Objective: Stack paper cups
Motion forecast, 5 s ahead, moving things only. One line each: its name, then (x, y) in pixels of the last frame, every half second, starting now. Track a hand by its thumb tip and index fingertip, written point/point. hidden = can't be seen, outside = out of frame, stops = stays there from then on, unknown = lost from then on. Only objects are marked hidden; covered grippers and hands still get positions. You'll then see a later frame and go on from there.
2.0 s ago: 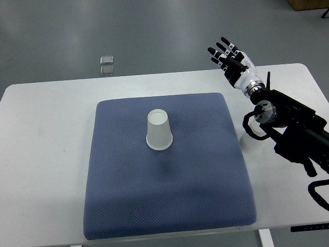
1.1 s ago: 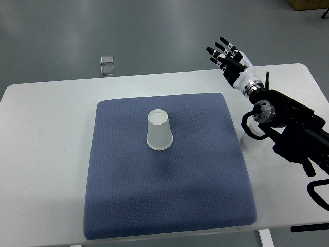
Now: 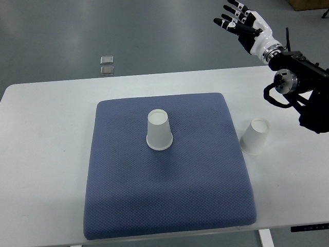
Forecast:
white paper cup: (255, 136) (255, 136) (255, 136) (255, 136) (255, 136) (255, 136) (255, 136) (255, 137) (253, 133) (251, 118) (230, 109)
black and white robot hand: (214, 21)/(228, 1) (224, 48)/(221, 16) (257, 110)/(233, 84) (271, 127)/(240, 107) (271, 135)/(241, 114) (270, 142)/(241, 121) (265, 143)/(236, 122) (260, 144)/(237, 127) (257, 138)/(241, 127) (256, 124)/(240, 114) (235, 114)/(218, 105)

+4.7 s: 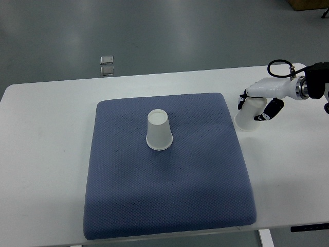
white paper cup: (250, 113) (217, 106) (184, 99) (168, 99) (164, 102) (160, 105) (160, 109) (159, 112) (159, 123) (159, 129) (159, 129)
black and white robot hand: (255, 118)/(239, 108) (222, 111)/(204, 103) (190, 104)/(170, 98) (174, 103)/(153, 98) (170, 107)/(149, 102) (166, 110)/(146, 105) (165, 113)/(145, 108) (164, 116)/(145, 111) (165, 120)/(138, 111) (162, 114)/(132, 98) (168, 100)/(145, 76)

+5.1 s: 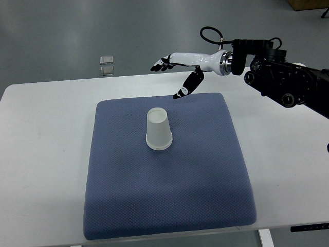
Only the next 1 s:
black and white robot hand: (174, 98)/(154, 70) (191, 53)/(192, 24) (211, 38)/(220, 21)

